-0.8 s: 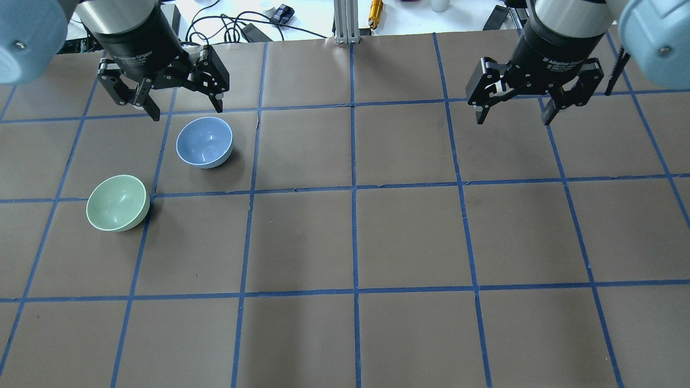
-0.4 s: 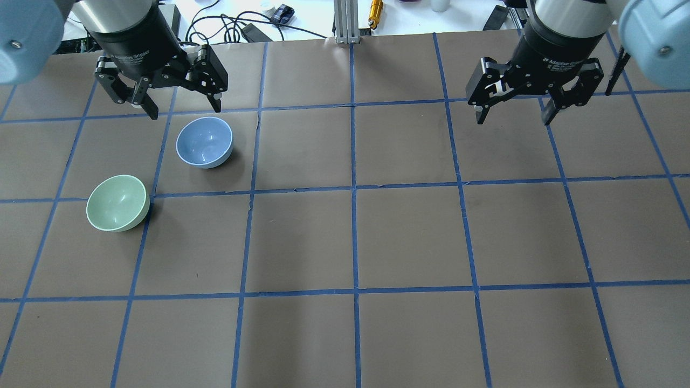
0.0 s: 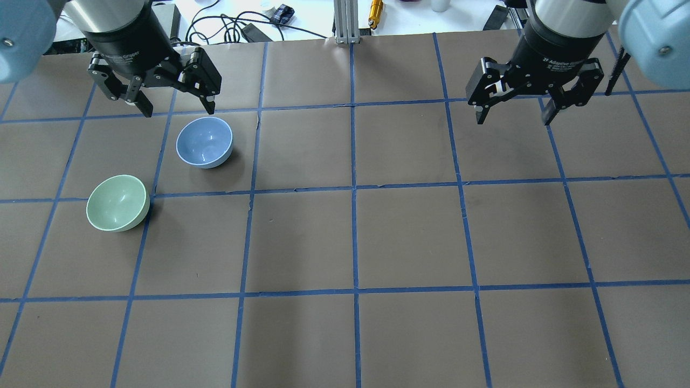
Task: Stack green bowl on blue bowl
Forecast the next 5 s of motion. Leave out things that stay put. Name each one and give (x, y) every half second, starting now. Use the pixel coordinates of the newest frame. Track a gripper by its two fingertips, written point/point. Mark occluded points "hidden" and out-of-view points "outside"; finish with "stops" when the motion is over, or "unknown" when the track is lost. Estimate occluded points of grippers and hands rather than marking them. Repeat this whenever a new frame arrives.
green bowl: (118, 204) (118, 204) (118, 204) (118, 204) (118, 204) (118, 204) (118, 204) (119, 205) (114, 192) (156, 147) (174, 132)
robot's left gripper: (155, 114)/(212, 111) (147, 116)/(204, 113) (97, 136)/(149, 134) (46, 170)/(91, 165) (46, 186)/(86, 183) (61, 198)/(97, 196) (80, 206)/(104, 204) (94, 206)/(96, 206) (91, 180)/(92, 180) (134, 146)/(135, 146) (150, 135)/(151, 134)

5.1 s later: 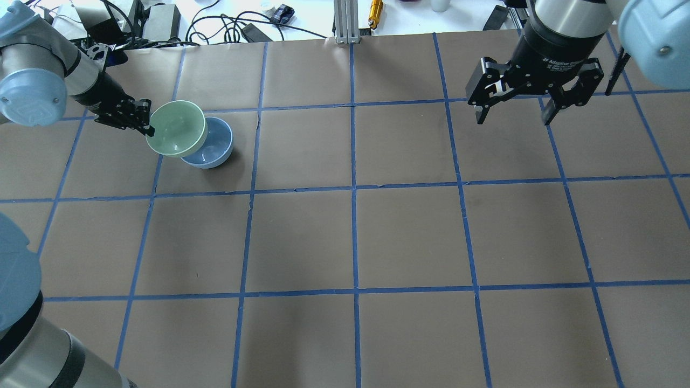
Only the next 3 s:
green bowl: (177, 129) (187, 133) (197, 136) (202, 138) stops
robot's left gripper: (151, 133)/(153, 133) (170, 131)/(171, 130) (173, 134)/(174, 134) (166, 137)/(181, 135) (141, 122)/(178, 119) (139, 100)/(188, 101) (141, 110)/(196, 112)

